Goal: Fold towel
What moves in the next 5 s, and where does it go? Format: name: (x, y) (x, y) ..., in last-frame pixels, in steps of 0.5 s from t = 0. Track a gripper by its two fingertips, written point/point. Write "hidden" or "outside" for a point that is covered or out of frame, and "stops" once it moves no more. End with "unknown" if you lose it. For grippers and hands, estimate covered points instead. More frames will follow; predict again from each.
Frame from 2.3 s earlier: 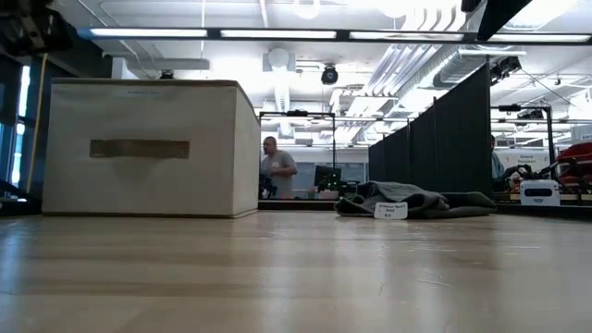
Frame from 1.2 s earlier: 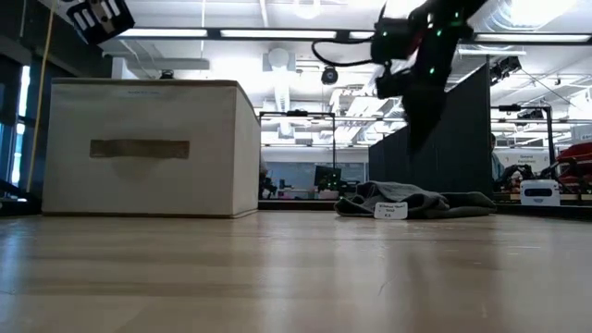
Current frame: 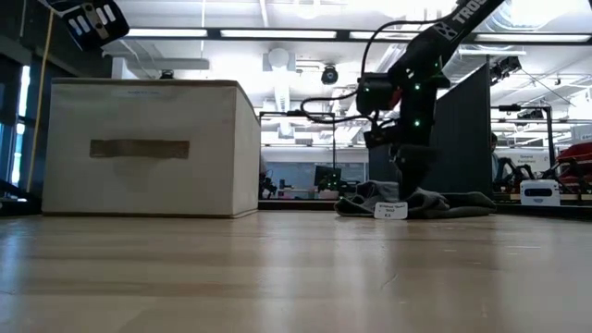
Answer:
dark gray towel: (413, 201) (413, 201) (415, 202) (375, 167) (334, 132) (378, 103) (426, 135) (394, 138) stops
left gripper: outside outside outside outside (148, 30)/(142, 33) (178, 33)/(173, 39) (208, 34)/(202, 44) (236, 81)/(229, 103) (258, 58)/(252, 88) (298, 70)/(289, 97) (311, 108)/(303, 123)

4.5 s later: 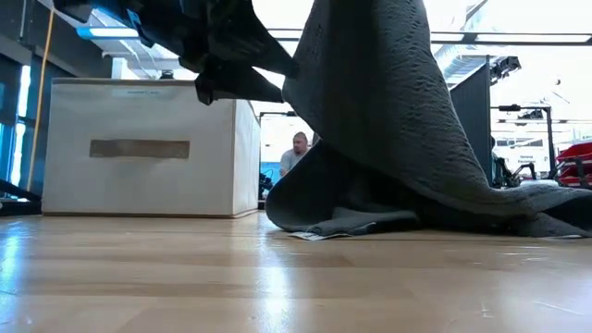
dark gray towel: (396, 141) (396, 141) (369, 128) (313, 119) (260, 129) (213, 153) (204, 170) (195, 169) stops
left gripper: (298, 70)/(289, 97) (311, 108)/(303, 123) (249, 38)/(243, 46) outside outside outside outside outside outside outside outside
right gripper: outside outside outside outside outside (331, 80)/(339, 81) (340, 105)/(349, 115) (328, 48)/(346, 79) (282, 93)/(309, 98) (268, 131)/(298, 148) (266, 131)/(296, 148)

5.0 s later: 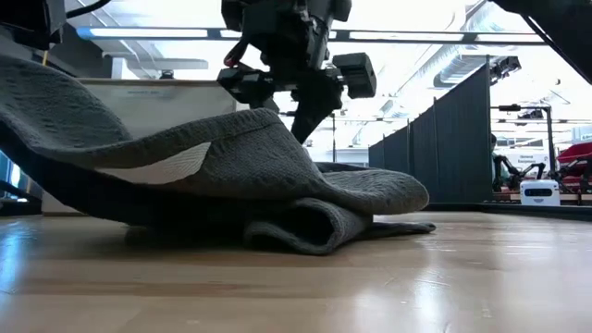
dark gray towel: (192, 170) (192, 170) (191, 172) (197, 167) (220, 146) (242, 108) (204, 116) (268, 116) (281, 116) (296, 116) (299, 114)
right gripper: (266, 131)/(296, 148) (264, 144)/(303, 161) (268, 165)/(303, 178) (299, 142)/(308, 145) (313, 80)/(321, 82) outside outside outside outside outside outside

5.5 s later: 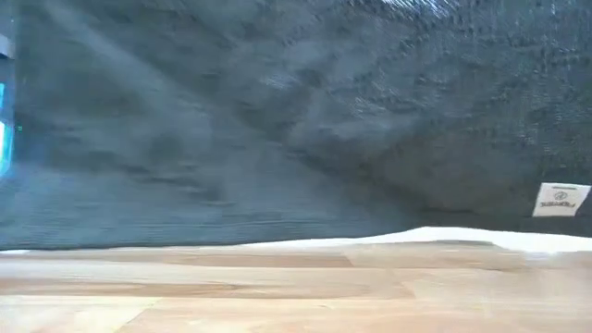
dark gray towel: (305, 111) (300, 137) (301, 160) (324, 176) (305, 175) (286, 174) (274, 178) (270, 182) (277, 193) (287, 227) (291, 250)
right gripper: outside outside outside outside outside (442, 35)/(449, 37) (468, 81)/(476, 83) (508, 118)/(519, 120) (555, 141)/(567, 142) (564, 160)/(574, 162) (502, 159)/(509, 160)

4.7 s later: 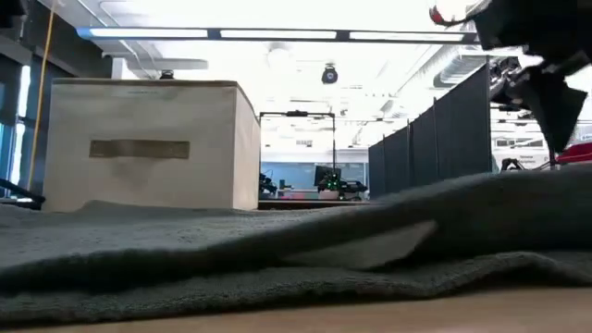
dark gray towel: (291, 248) (291, 251) (291, 252) (304, 255) (315, 257) (319, 258) (324, 259) (333, 262) stops
left gripper: outside (46, 176)/(55, 172) (55, 217)/(66, 213) (66, 231)/(78, 228) (84, 224)/(95, 221) (84, 212)/(94, 208) (86, 201)/(95, 197) (98, 190)/(106, 186) (130, 170)/(137, 166) (162, 150)/(168, 146) (171, 140)/(177, 135)
right gripper: (550, 152)/(560, 154) (469, 163)/(476, 165) (470, 199)/(477, 201) (511, 221)/(519, 224) (555, 225)/(564, 228) (526, 218)/(534, 222) (518, 210)/(526, 213) (556, 200)/(565, 203) (544, 188)/(553, 190) (532, 175)/(540, 177) (513, 190)/(522, 192)

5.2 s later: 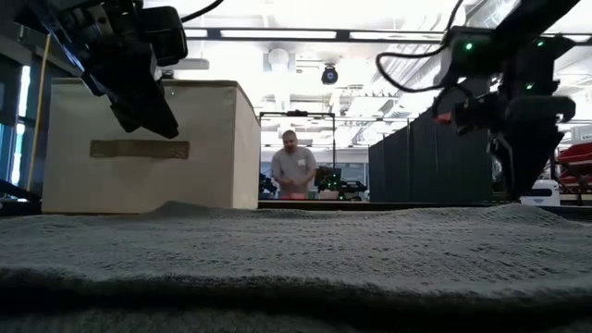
dark gray towel: (333, 262) (333, 262) (333, 262) (333, 262) (333, 262) (331, 261) (320, 254) (308, 229) (303, 202) (300, 183) (297, 175)
left gripper: (171, 138)/(177, 133) (169, 139)/(176, 134) (163, 162)/(169, 158) (169, 196)/(178, 191) (174, 218)/(183, 214) (167, 214)/(176, 211) (134, 188)/(142, 185) (60, 159)/(74, 157) (5, 153)/(20, 150) outside outside
right gripper: (508, 197)/(515, 201) (507, 218)/(516, 222) (503, 216)/(514, 220) (506, 216)/(517, 220) (505, 217)/(516, 220) (502, 213)/(513, 216) (497, 187)/(507, 190) (521, 166)/(533, 168) outside outside outside

